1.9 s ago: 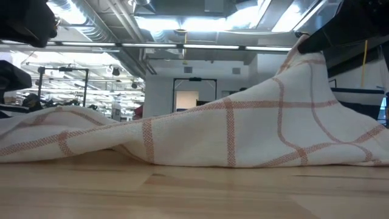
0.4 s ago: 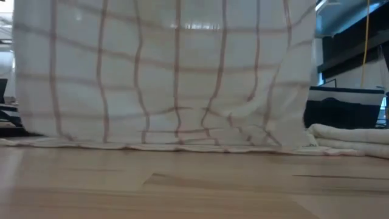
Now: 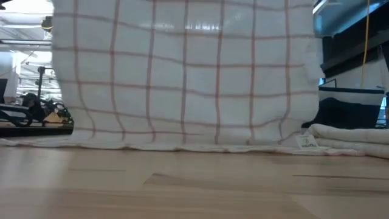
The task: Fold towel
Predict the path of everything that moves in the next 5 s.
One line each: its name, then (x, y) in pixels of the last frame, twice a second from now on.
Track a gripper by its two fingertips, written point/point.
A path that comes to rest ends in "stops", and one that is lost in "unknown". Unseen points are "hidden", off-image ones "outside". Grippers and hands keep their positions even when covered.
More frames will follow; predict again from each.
white towel with red checks: (184, 67) (182, 67) (173, 70) (156, 68) (147, 67) (162, 65) (153, 58) (152, 56) (158, 58) (164, 61) (164, 61)

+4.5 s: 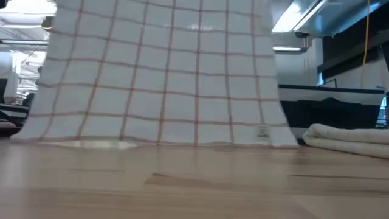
white towel with red checks: (164, 61) (164, 61) (164, 61) (162, 67) (158, 84) (154, 100) (148, 106) (141, 106) (134, 106) (128, 109) (128, 111)
robot's right gripper: outside outside outside outside outside outside outside outside (215, 16)/(215, 16) (208, 29)/(208, 29) (217, 36)/(217, 36)

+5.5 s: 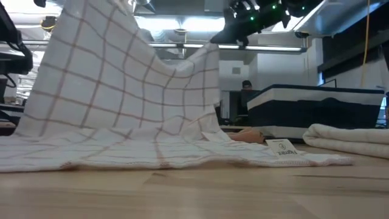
white towel with red checks: (131, 116) (129, 119) (131, 125) (138, 130) (140, 130) (141, 133) (142, 136) (150, 141) (152, 142) (154, 143) (158, 144)
robot's left gripper: outside outside outside outside outside outside outside outside (9, 2)/outside (115, 84)/(121, 82) (101, 109)/(107, 108)
robot's right gripper: (210, 34)/(211, 34) (206, 29)/(206, 29) (222, 16)/(222, 16) (255, 23)/(255, 23) (266, 16)/(266, 16) outside (275, 51)/(275, 51) (321, 55)/(301, 68) (266, 28)/(255, 41) (263, 77)/(251, 88) outside

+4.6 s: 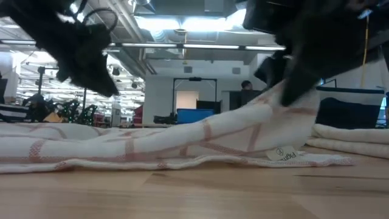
white towel with red checks: (155, 143) (158, 144) (162, 145) stops
robot's left gripper: (112, 94)/(118, 92) (103, 108)/(109, 107) (106, 106)/(112, 105) (106, 106)/(112, 105) (122, 11)/outside outside outside outside outside outside outside
robot's right gripper: (278, 82)/(263, 95) outside (284, 126)/(278, 127) (304, 70)/(294, 76) (316, 43)/(297, 53) outside/(307, 20) (332, 61)/(300, 68) outside/(344, 127) outside/(344, 152) outside/(349, 154) (370, 158)/(359, 155)

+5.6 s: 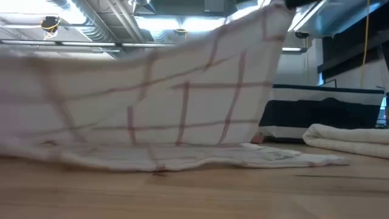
white towel with red checks: (146, 116) (137, 100) (161, 111) (177, 127) (179, 131) (180, 133) (181, 137) (182, 141) (178, 136) (171, 132) (161, 128)

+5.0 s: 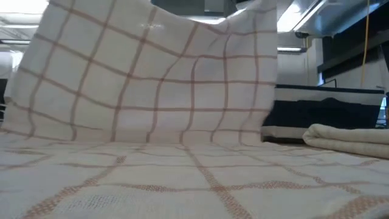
white towel with red checks: (161, 128) (159, 130) (156, 132) (155, 133) (155, 133) (155, 134) (159, 136) (164, 138) (167, 143) (170, 143) (173, 146)
robot's right gripper: outside (246, 5)/(247, 6) (232, 30)/(232, 30) (233, 31)/(233, 31) (233, 25)/(233, 26) (254, 29)/(254, 29) (277, 18)/(277, 19) (315, 24)/(314, 24) (371, 29)/(368, 30) outside outside

